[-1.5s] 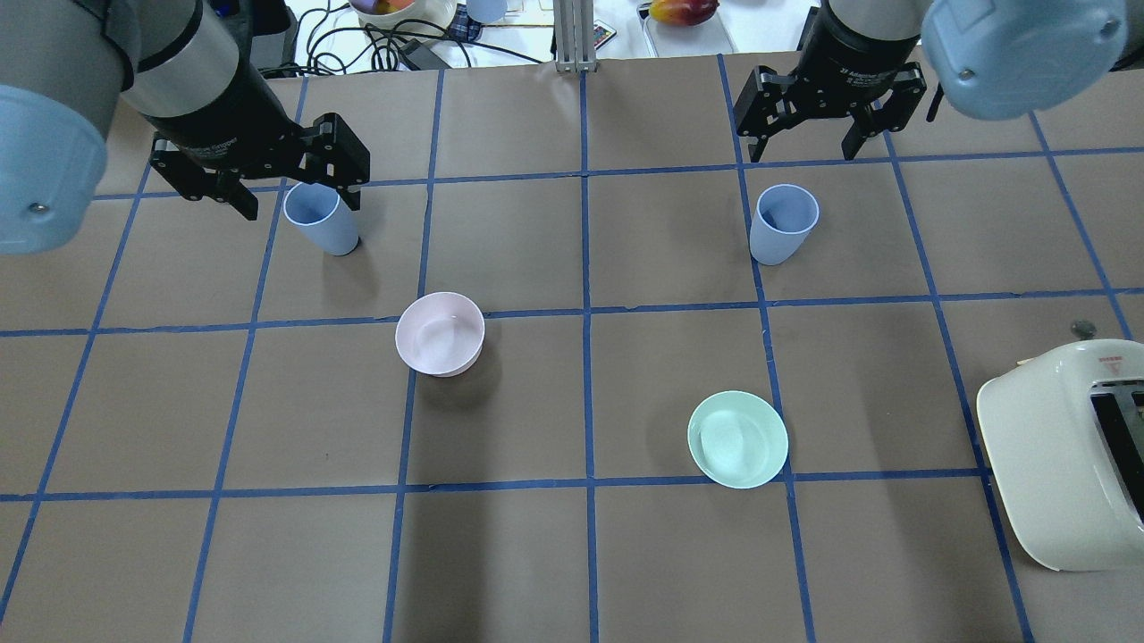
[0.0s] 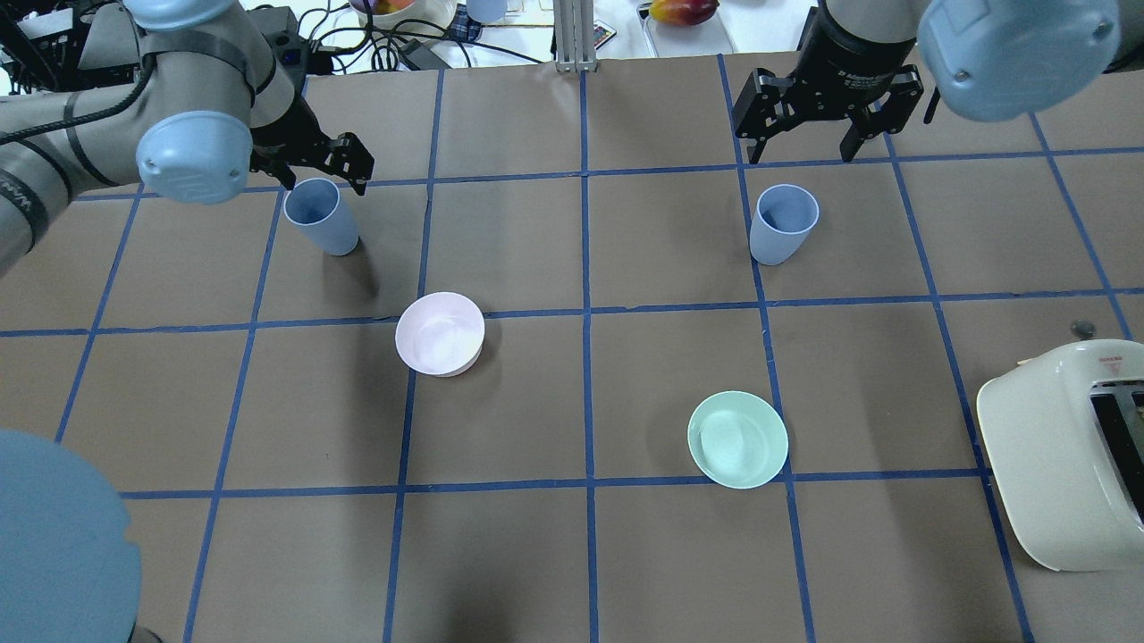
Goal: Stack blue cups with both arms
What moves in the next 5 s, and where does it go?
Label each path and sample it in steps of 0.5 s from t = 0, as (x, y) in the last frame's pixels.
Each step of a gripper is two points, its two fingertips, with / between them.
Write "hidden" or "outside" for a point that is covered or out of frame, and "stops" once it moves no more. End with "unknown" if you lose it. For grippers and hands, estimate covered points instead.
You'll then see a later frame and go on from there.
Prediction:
blue cup: (324, 218) (324, 216) (325, 213) (327, 211) (436, 224) (521, 245) (565, 278) (579, 283) stops
blue cup: (783, 223) (783, 223) (783, 223) (783, 223) (783, 223) (783, 223) (783, 223) (783, 223) (785, 222) (772, 215) (726, 198)
robot's left gripper: (294, 184)/(359, 188) (319, 207)/(376, 212) (342, 213)/(358, 215) (348, 199)/(351, 200) (440, 188)/(443, 189) (562, 236)/(565, 236) (594, 269)/(597, 269) (589, 266)/(619, 265) (521, 195)/(594, 186) (413, 210)/(504, 194) (314, 247)/(411, 238)
robot's right gripper: (754, 157)/(839, 156) (754, 157)/(839, 156) (755, 155)/(839, 154) (788, 136)/(867, 138) (805, 150)/(875, 150) (797, 182)/(862, 183) (791, 209)/(854, 209) (791, 213)/(850, 213) (813, 218)/(820, 218) (814, 207)/(817, 207) (773, 189)/(777, 189)

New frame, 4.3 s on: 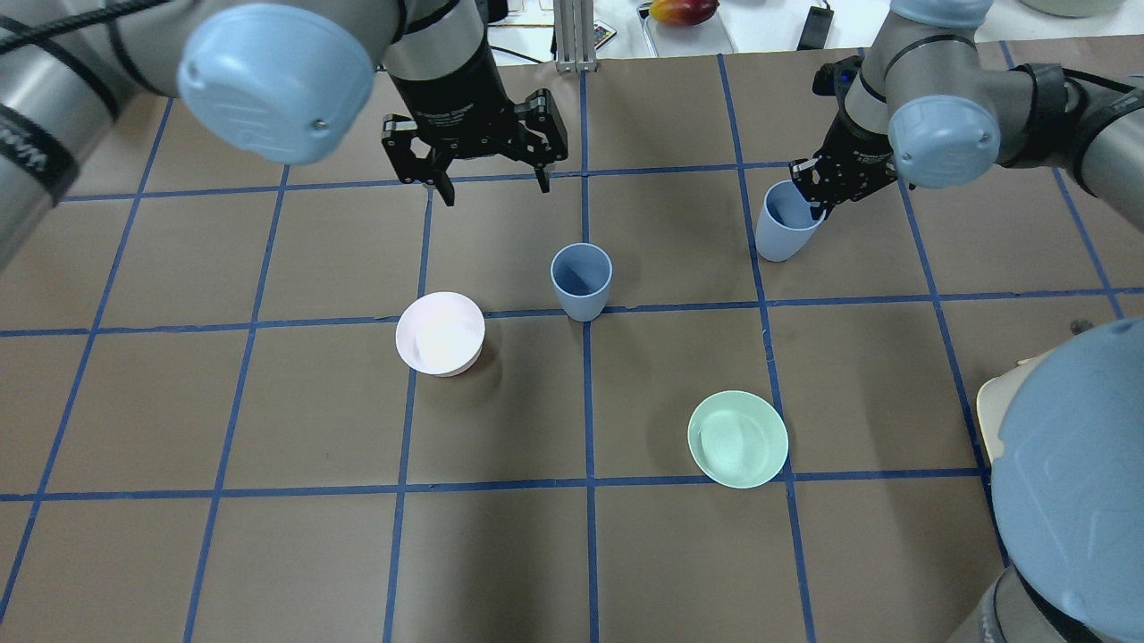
blue cup: (786, 220) (740, 203) (680, 194) (616, 207) (581, 226) (576, 233) (577, 240) (580, 252) stops
robot's left gripper: (454, 198)/(540, 185) (338, 248)/(435, 236) (255, 203)/(350, 199) (241, 194)/(335, 189) stops
robot's right gripper: (815, 214)/(818, 214) (794, 190)/(798, 190) (713, 188)/(716, 188) (647, 204)/(651, 204) (613, 224)/(617, 225) (607, 231)/(611, 231) (608, 236)/(612, 237) (609, 240)/(614, 241) (588, 223)/(635, 233) (640, 156)/(718, 167) (799, 151)/(889, 145)

